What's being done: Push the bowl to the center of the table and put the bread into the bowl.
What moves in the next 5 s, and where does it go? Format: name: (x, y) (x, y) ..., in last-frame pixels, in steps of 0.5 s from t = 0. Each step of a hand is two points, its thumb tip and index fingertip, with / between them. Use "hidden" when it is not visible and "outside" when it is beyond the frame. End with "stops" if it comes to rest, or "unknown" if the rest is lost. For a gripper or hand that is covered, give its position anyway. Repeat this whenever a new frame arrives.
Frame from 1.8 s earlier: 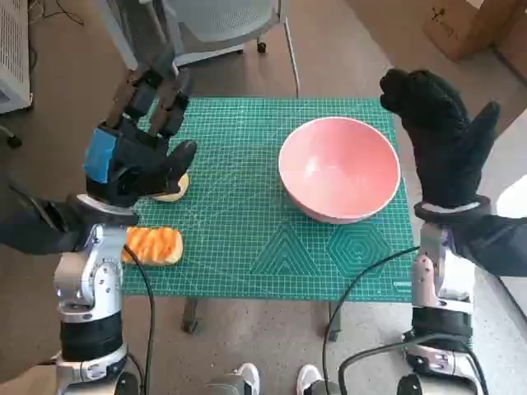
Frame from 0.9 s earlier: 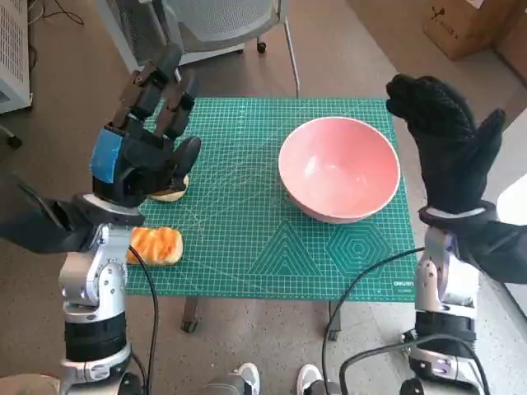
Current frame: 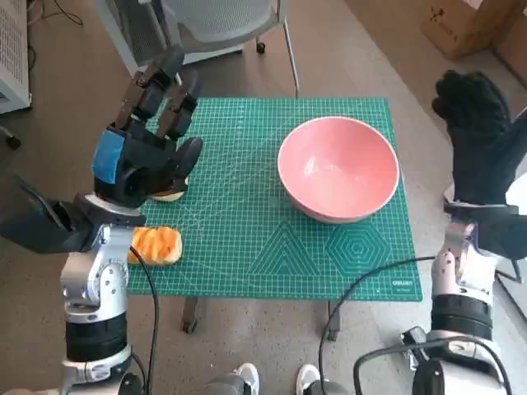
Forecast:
pink bowl: (339, 170) (339, 170) (339, 170) (330, 170) (311, 171) (293, 172) (286, 173) (279, 173) stops
left: (198, 141)/(179, 48) (200, 141)/(180, 50) (199, 143)/(179, 54) (197, 147)/(176, 58) (192, 149)/(169, 62) (187, 151)/(162, 65) (186, 152)/(160, 67) (185, 153)/(157, 69) (183, 153)/(154, 67) (169, 188)/(155, 83) (150, 245)/(167, 134)
right: (525, 114)/(448, 76) (501, 113)/(436, 100) (471, 132)/(425, 129) (444, 138)/(405, 138) (418, 131)/(380, 133) (404, 117)/(366, 119) (407, 101)/(366, 101) (410, 85)/(367, 82) (434, 67)/(366, 51) (471, 64)/(373, 31) (470, 71)/(370, 39)

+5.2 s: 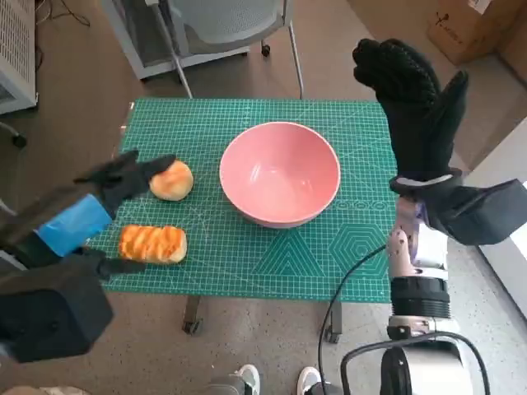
long striped bread: (147, 246) (147, 246) (147, 246) hidden hidden hidden (150, 232) (152, 234) (156, 237) (162, 224) (171, 179)
left: (142, 267)/(173, 159) (138, 278)/(184, 194) (140, 280)/(179, 203) (143, 271)/(174, 199) (146, 264)/(172, 199) (150, 259)/(172, 201) (153, 253)/(172, 203) (157, 253)/(176, 208) (159, 258)/(182, 214) (163, 247)/(189, 199) (167, 208)/(202, 155)
right: (463, 74)/(365, 44) (466, 74)/(366, 46) (471, 77)/(369, 47) (476, 79)/(372, 49) (477, 80)/(374, 51) (477, 81)/(373, 52) (476, 81)/(372, 54) (476, 82)/(373, 55) (477, 83)/(374, 56) (476, 84)/(373, 56) (472, 85)/(370, 59)

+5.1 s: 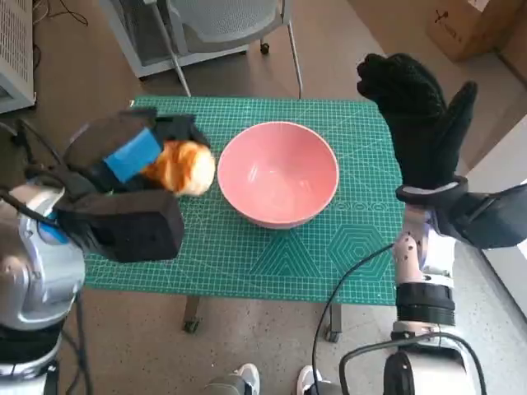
long striped bread: (173, 167) (232, 152) (268, 156) (271, 160) hidden (278, 181) (281, 190) stops
left: (167, 197)/(205, 144) (223, 179)/(263, 128) (263, 179)/(297, 137) (268, 187)/(299, 144) (267, 195)/(302, 136) (244, 189)/(279, 114) (206, 181)/(237, 103) (187, 186)/(208, 114) (168, 191)/(180, 126) (159, 193)/(166, 132) (164, 196)/(175, 139)
right: (471, 85)/(370, 59) (474, 84)/(371, 59) (483, 87)/(380, 58) (485, 90)/(384, 59) (487, 91)/(387, 61) (486, 92)/(388, 62) (486, 93)/(387, 63) (481, 93)/(383, 64) (477, 94)/(378, 66) (477, 93)/(377, 65) (482, 92)/(380, 64)

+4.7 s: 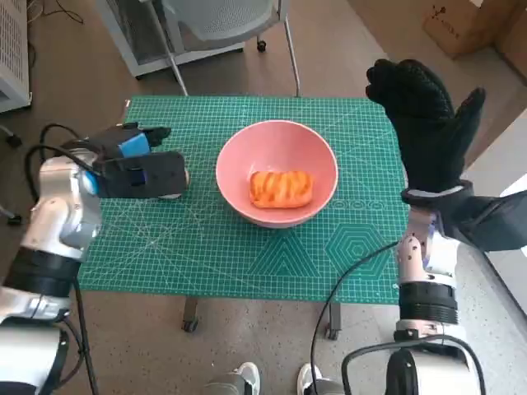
round bread bun: (167, 179) (167, 179) (167, 179) (167, 179) (164, 167) (164, 140) (189, 118) (241, 128) (282, 162) (277, 189) (276, 202)
left: (161, 193)/(169, 132) (166, 197)/(179, 143) (168, 201)/(187, 157) (168, 200)/(188, 164) (166, 185)/(184, 153) (164, 160)/(183, 124) (186, 141)/(208, 98) (234, 150)/(262, 107) (274, 180)/(304, 147) (271, 195)/(301, 140) (272, 192)/(293, 115)
right: (480, 91)/(379, 64) (483, 92)/(381, 64) (486, 96)/(385, 66) (490, 100)/(389, 68) (488, 100)/(387, 69) (485, 98)/(384, 69) (483, 97)/(382, 69) (484, 99)/(382, 71) (484, 100)/(382, 72) (489, 104)/(386, 73) (492, 106)/(388, 74)

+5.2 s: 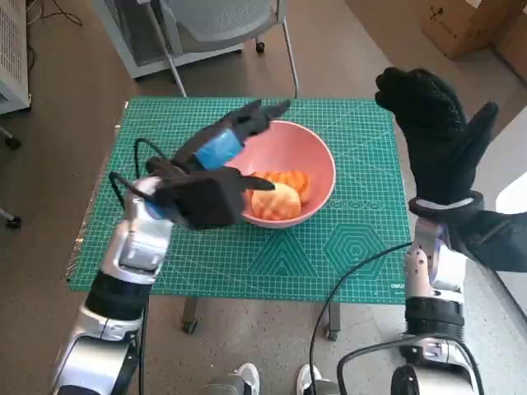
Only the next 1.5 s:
left: (272, 186)/(288, 104) (232, 162)/(230, 72) (193, 139)/(172, 41) (170, 124)/(137, 22)
right: (492, 105)/(388, 73) (490, 94)/(383, 62) (487, 83)/(379, 52) (485, 77)/(376, 45)

